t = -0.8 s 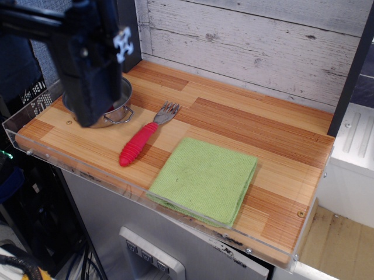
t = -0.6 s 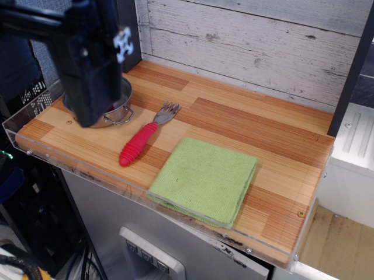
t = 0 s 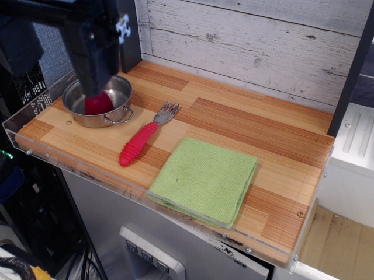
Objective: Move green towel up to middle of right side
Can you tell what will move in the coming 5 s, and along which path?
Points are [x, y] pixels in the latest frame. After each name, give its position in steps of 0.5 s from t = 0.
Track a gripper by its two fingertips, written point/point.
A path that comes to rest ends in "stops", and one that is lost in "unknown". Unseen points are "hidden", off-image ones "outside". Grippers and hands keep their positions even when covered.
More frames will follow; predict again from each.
folded green towel: [205, 180] [205, 180] [205, 180] [205, 180] [205, 180] [205, 181] [209, 175] [227, 143] [236, 132] [240, 135] [242, 143]
black robot gripper: [16, 75]/[92, 96] [69, 90]/[129, 109] [119, 117]/[172, 132] [153, 140]/[201, 154] [172, 163]/[217, 176] [179, 176]/[222, 190] [185, 175]/[224, 189] [205, 142]/[242, 153] [214, 131]/[251, 142] [212, 128]/[250, 138] [206, 125]/[245, 134]

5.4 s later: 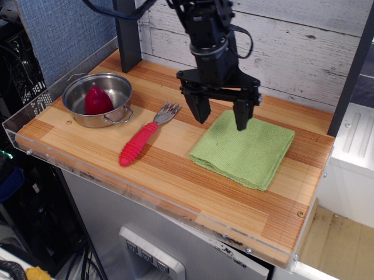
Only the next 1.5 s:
black robot gripper: [201, 123]/[241, 130] [189, 127]/[234, 139] [192, 82]/[240, 94] [188, 58]/[236, 71]

